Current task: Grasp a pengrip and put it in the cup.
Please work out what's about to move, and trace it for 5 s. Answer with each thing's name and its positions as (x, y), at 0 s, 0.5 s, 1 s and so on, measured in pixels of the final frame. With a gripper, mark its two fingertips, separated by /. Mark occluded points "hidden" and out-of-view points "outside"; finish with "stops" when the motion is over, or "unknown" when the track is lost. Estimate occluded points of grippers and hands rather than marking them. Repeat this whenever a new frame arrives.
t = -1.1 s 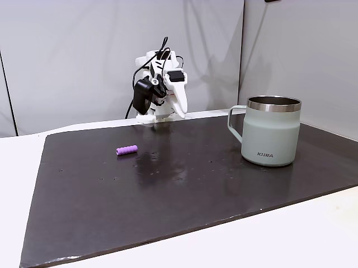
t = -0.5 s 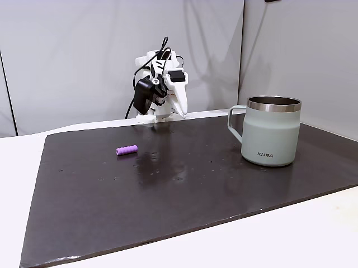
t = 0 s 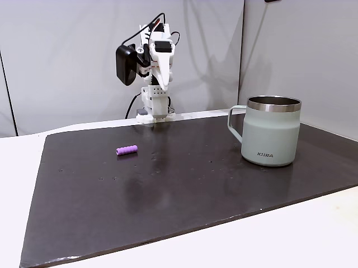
purple pen grip: (127, 150) (127, 150) (127, 150) (127, 150) (127, 150) (125, 147) (134, 129) (179, 92) (226, 80) (259, 87) (267, 90)
white robot gripper: (166, 87)/(165, 90) (143, 92)/(142, 95) (135, 117)/(133, 118) (132, 140)/(130, 136) (130, 153)/(128, 147) (127, 150)/(126, 145) (135, 132)/(134, 128) (181, 93)/(179, 90) (230, 80)/(224, 79) (264, 88)/(256, 86) (272, 90)/(264, 89)

